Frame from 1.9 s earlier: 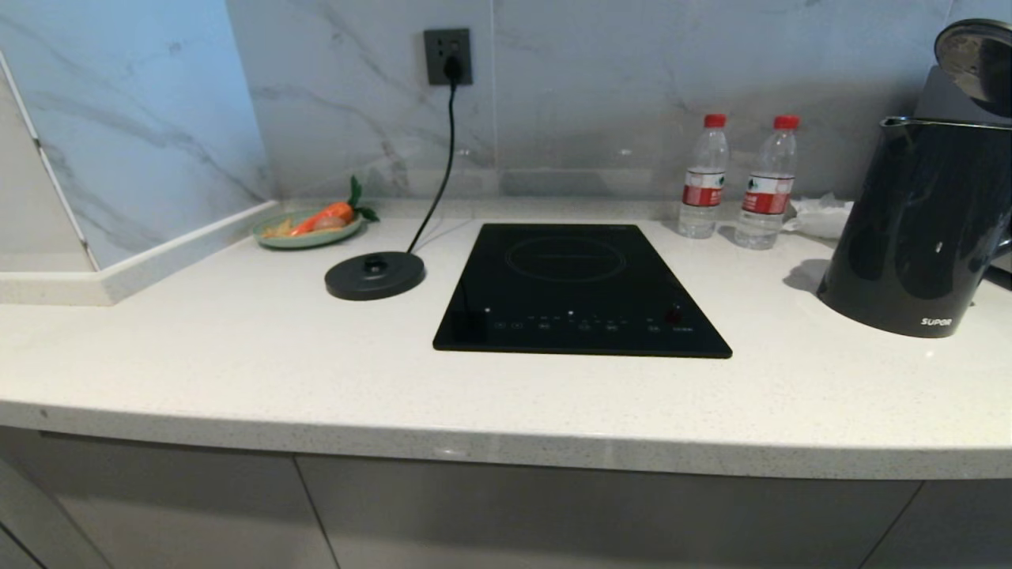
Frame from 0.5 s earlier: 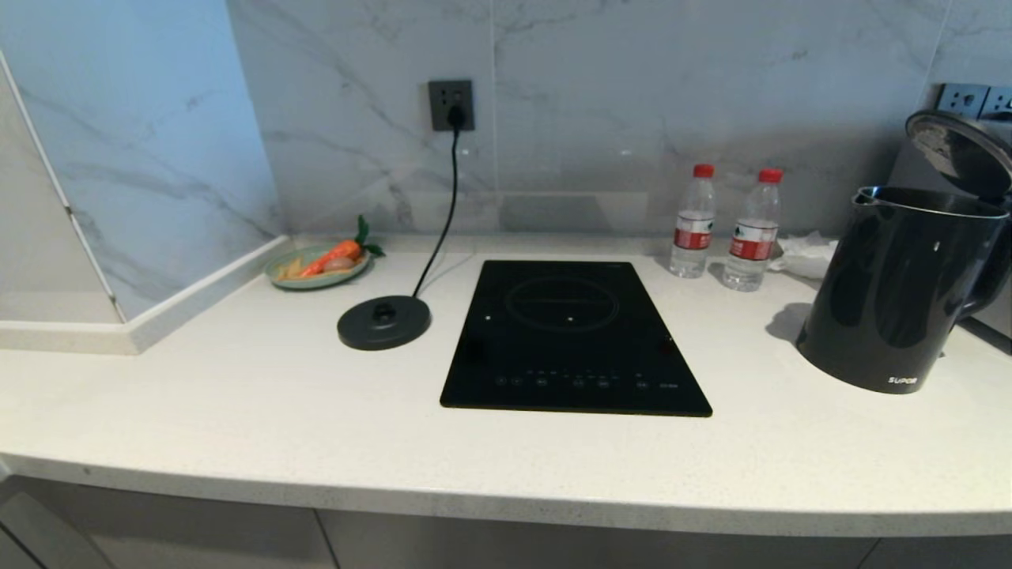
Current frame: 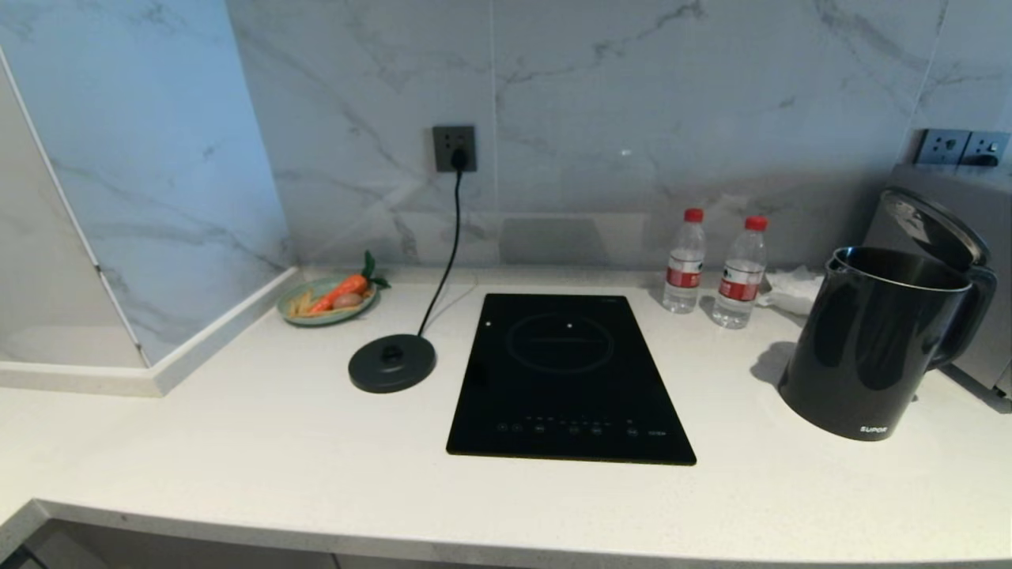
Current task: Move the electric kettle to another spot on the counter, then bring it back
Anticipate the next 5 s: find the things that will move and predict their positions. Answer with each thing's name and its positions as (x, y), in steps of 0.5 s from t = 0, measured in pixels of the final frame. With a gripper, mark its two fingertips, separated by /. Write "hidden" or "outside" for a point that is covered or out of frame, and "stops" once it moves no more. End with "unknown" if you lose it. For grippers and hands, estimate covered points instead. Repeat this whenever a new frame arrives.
black electric kettle: (879, 329) (861, 373) (853, 391) (848, 401) stops
robot's right gripper: outside outside outside outside outside outside outside outside outside outside (946, 195)/(948, 197)

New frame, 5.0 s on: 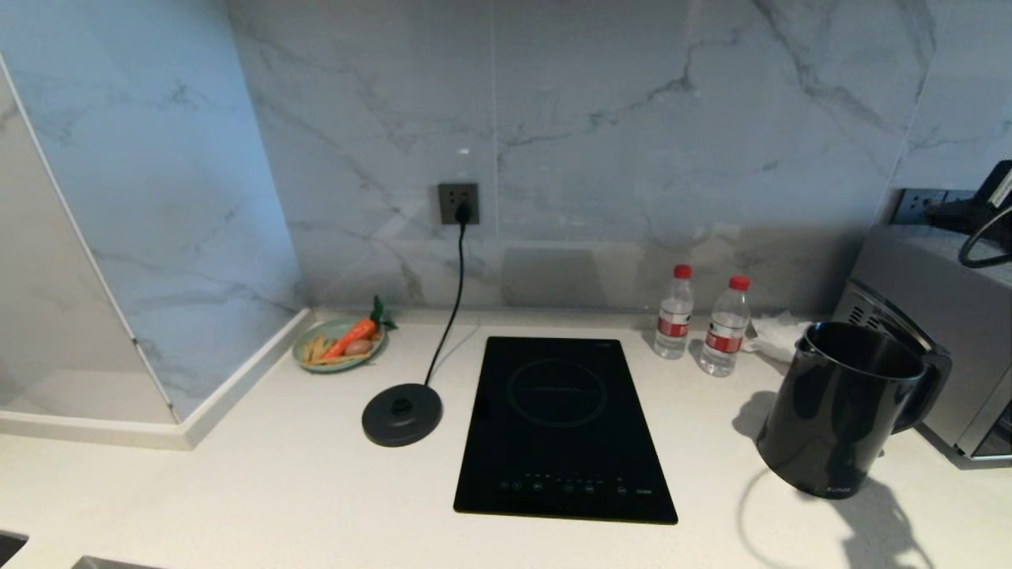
robot's right gripper: (946, 195)/(948, 197) (923, 232)/(924, 234) (896, 271)/(898, 273) (883, 290)/(885, 292) (876, 305)/(877, 307) (872, 317)/(874, 319) (870, 322)/(872, 323) (866, 327)/(868, 328) (883, 299)/(885, 301) (931, 307)/(933, 309) (992, 355)/(995, 357)

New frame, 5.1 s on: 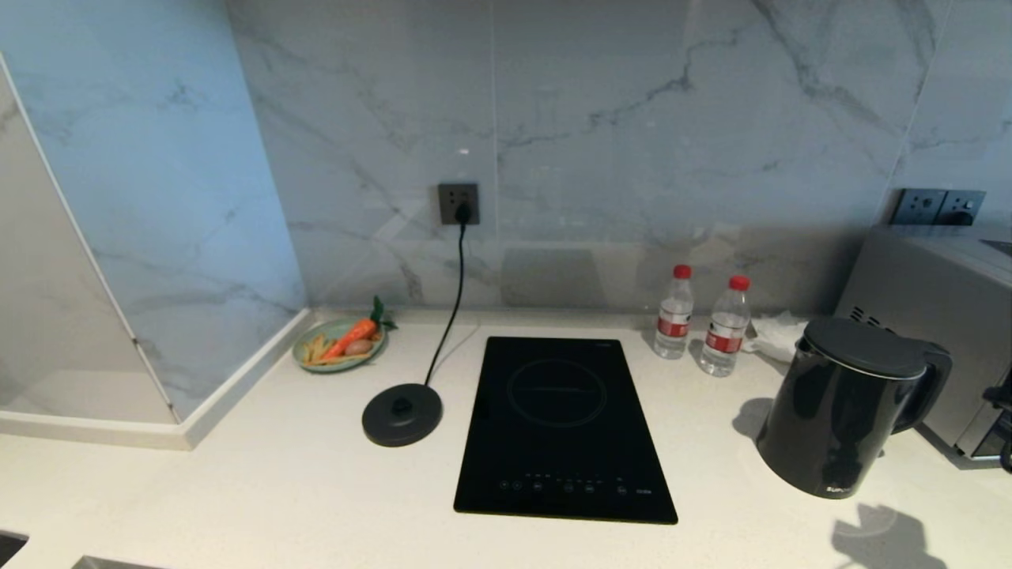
robot's right gripper: (1010, 378)/outside outside outside outside outside (1009, 378)/(1010, 378) (996, 373)/(999, 373) (979, 377)/(981, 377) (953, 367)/(956, 367) stops

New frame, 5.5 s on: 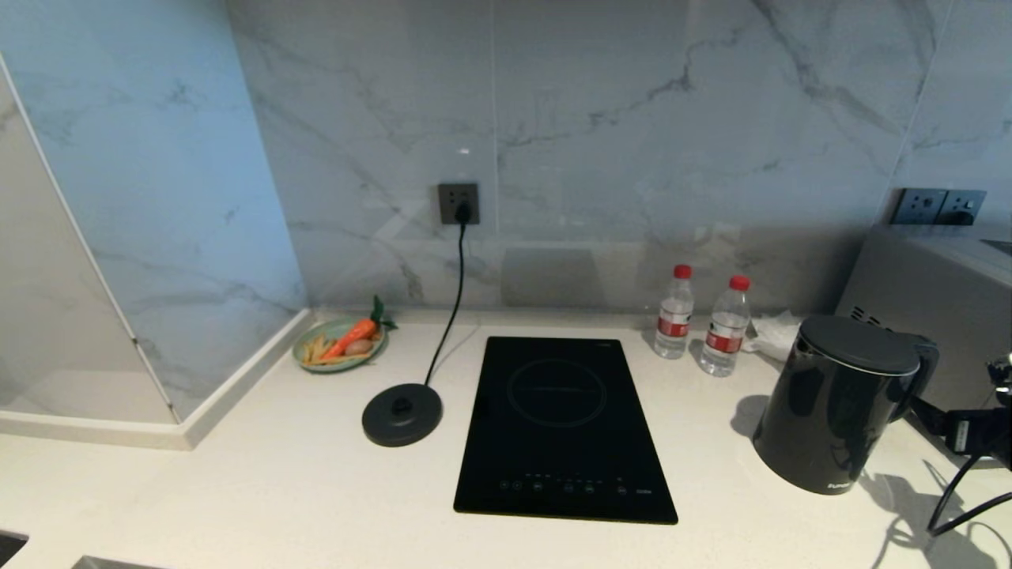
black electric kettle: (838, 400) (838, 400) (838, 400) (838, 400) (838, 400) (838, 400) (836, 399) (830, 398) (825, 396) (818, 394) (813, 394)
robot's right gripper: (973, 384)/(976, 384) (992, 394)/(995, 394) (995, 377)/(998, 376) (990, 364)/(992, 364) (976, 364)/(979, 363) (960, 356)/(963, 356) (933, 344)/(935, 343) (926, 339)/(928, 339) (919, 339)/(921, 339) (915, 344)/(918, 344) (914, 351)/(917, 351)

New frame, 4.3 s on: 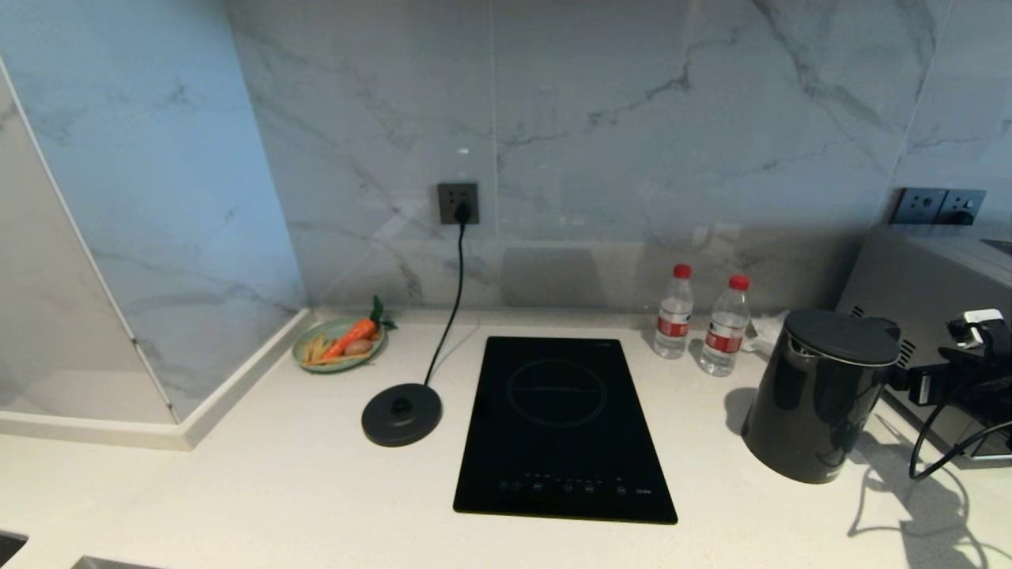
black electric kettle: (819, 394) (815, 394) (806, 394) (789, 394) stops
robot's right gripper: (916, 341)/(918, 341) (916, 349)/(918, 349) (905, 353)/(908, 353) (887, 361)/(890, 360) (896, 369)/(899, 368) (903, 390)/(906, 390) (947, 389)/(949, 389) (994, 372)/(997, 372) (979, 375)/(982, 374) (938, 377)/(941, 376) (942, 364)/(944, 363)

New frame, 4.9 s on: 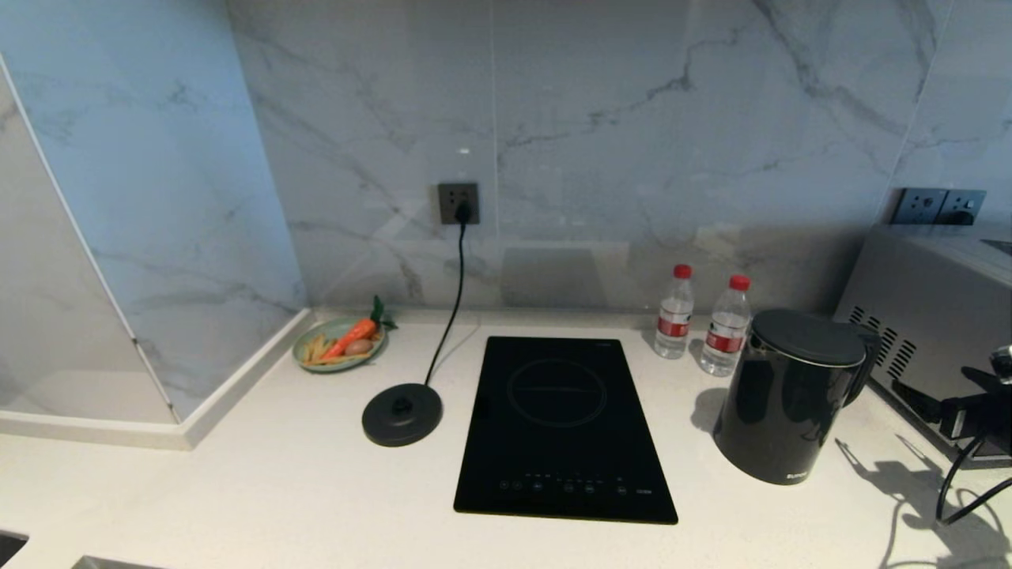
robot's right gripper: (943, 365)/(946, 365) (929, 363)/(931, 362) (913, 360)/(916, 359) (904, 357)/(907, 357) (905, 345)/(908, 345) (894, 342)/(896, 341) (878, 338)/(880, 337) (878, 331)/(881, 330) (874, 328)/(877, 328) (862, 325)/(864, 325) (859, 324)/(861, 324)

